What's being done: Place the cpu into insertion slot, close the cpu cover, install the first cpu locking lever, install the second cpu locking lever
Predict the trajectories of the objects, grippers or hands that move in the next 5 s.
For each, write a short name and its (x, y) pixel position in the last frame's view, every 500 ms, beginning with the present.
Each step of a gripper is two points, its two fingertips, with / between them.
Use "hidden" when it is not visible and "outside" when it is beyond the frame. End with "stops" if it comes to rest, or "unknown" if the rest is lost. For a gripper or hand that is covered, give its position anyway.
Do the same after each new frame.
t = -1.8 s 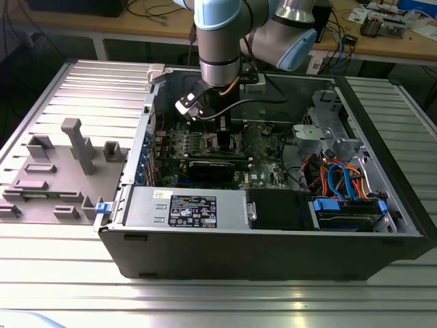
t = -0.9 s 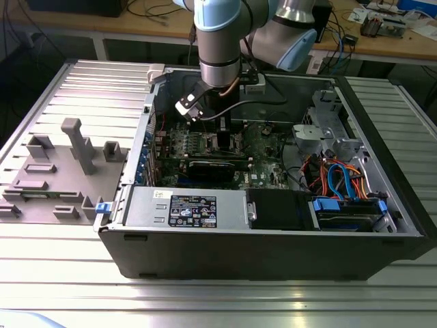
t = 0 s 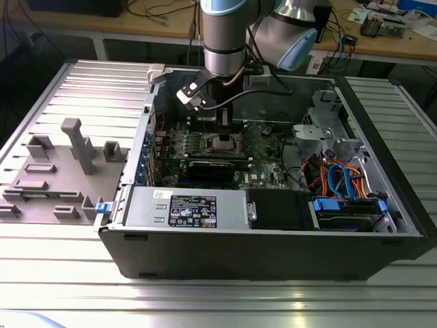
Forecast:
black robot gripper: (225, 140)/(225, 131) (224, 140)/(224, 131) (224, 139)/(224, 131) (224, 139)/(224, 131) (224, 139)/(224, 131) (224, 139)/(224, 131) (223, 137)/(224, 129) (224, 133)/(225, 125) (224, 128)/(225, 120) (225, 124)/(226, 116) (225, 123)/(226, 115)

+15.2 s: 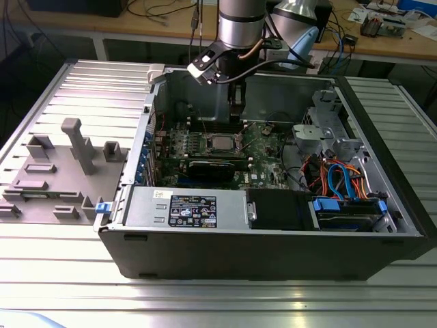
black robot gripper: (234, 122)/(235, 114) (234, 122)/(235, 114) (235, 122)/(235, 114) (236, 122)/(236, 114) (237, 122)/(237, 114) (238, 122)/(239, 114) (239, 122)/(240, 114) (241, 122)/(241, 114) stops

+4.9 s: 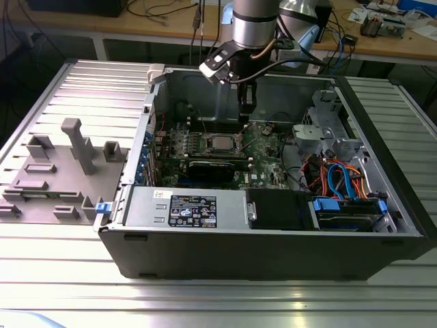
black robot gripper: (243, 123)/(244, 115) (245, 123)/(245, 115) (249, 124)/(250, 116) (257, 126)/(257, 118) (263, 127)/(263, 119) (266, 129)/(266, 121) (267, 131)/(268, 123) (266, 133)/(266, 124) stops

